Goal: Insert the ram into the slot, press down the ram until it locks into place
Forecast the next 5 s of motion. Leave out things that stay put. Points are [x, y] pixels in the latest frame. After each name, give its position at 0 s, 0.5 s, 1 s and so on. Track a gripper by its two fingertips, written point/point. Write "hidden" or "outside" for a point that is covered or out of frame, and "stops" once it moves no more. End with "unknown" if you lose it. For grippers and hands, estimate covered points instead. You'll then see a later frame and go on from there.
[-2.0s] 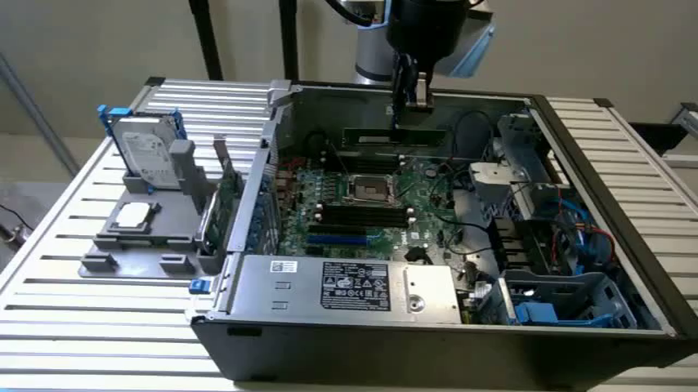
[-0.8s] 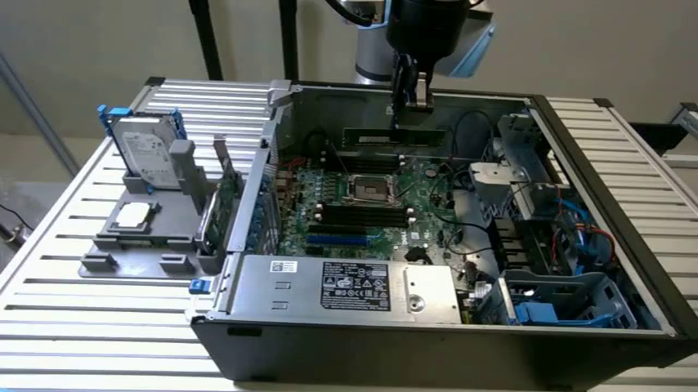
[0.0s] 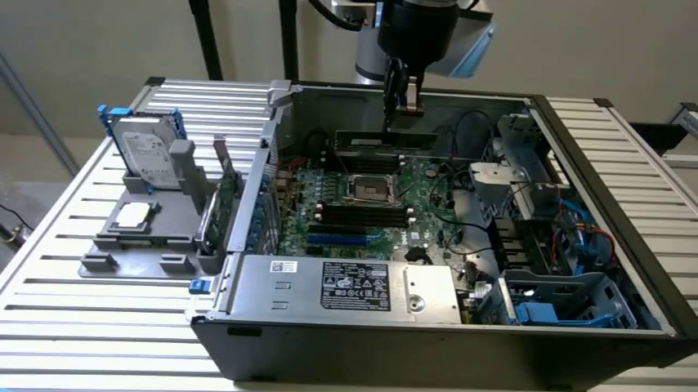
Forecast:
green RAM stick: [386, 140] [382, 147] [376, 154] [372, 161] [369, 167] [369, 171] [369, 176] [369, 180] [369, 184] [370, 188] [370, 194]
gripper: [392, 130]/[392, 132] [388, 136]/[388, 137] [384, 143]/[384, 145] [378, 149]/[378, 151] [375, 154]/[375, 156] [374, 159]/[374, 161] [373, 164]/[373, 166] [373, 169]/[373, 170] [374, 172]/[374, 174] [374, 176]/[374, 178] [374, 181]/[374, 182]

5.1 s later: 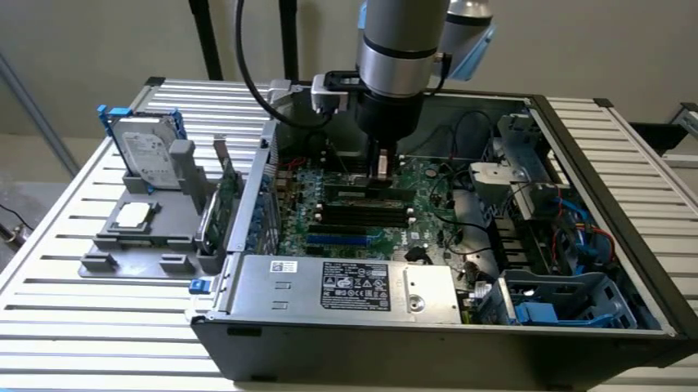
green RAM stick: [370, 195] [369, 199] [369, 204] [368, 207] [367, 209] stops
gripper: [373, 182]/[373, 183] [373, 186]/[373, 187] [372, 190]/[372, 192] [371, 194]/[371, 196] [371, 198]/[371, 200] stops

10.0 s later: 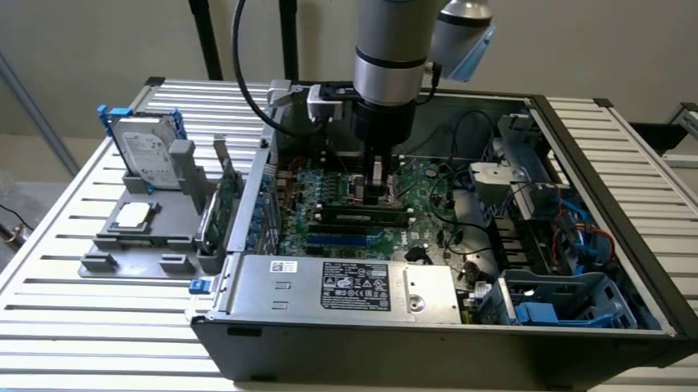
gripper: [371, 187]/[371, 192] [371, 189]/[371, 189] [371, 189]/[371, 189] [371, 189]/[371, 189] [371, 189]/[371, 189] [370, 191]/[370, 191] [370, 195]/[370, 195] [369, 198]/[369, 198] [368, 202]/[368, 202] [368, 200]/[368, 200] [371, 191]/[371, 191]

